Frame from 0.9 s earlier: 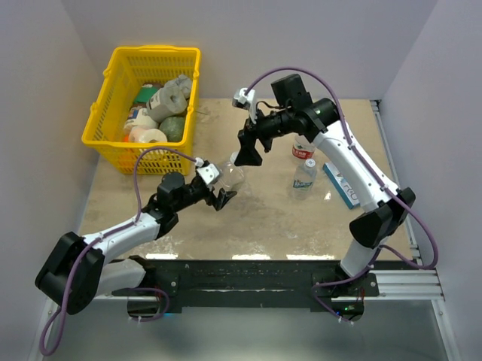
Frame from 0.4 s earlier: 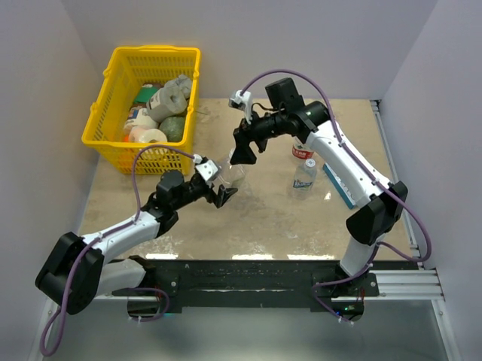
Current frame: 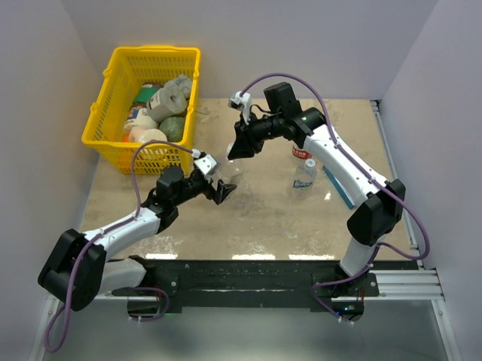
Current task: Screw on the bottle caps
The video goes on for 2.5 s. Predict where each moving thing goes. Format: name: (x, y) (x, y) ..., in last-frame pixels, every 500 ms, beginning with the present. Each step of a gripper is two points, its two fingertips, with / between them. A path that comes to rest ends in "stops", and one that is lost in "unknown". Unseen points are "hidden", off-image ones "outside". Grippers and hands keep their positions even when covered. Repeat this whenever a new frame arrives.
clear bottle with white cap: (231, 168) (236, 160) (251, 156) (254, 155) (257, 153) (258, 153)
robot's left gripper: (221, 167)/(236, 185) (211, 161)/(229, 179) (207, 167)/(225, 185) (208, 168)/(226, 186) (208, 167)/(226, 186) (192, 122)/(217, 140)
robot's right gripper: (230, 154)/(232, 149) (232, 147)/(236, 137) (249, 146)/(254, 137) (249, 148)/(260, 132) (247, 138)/(263, 116) (263, 101)/(291, 87)

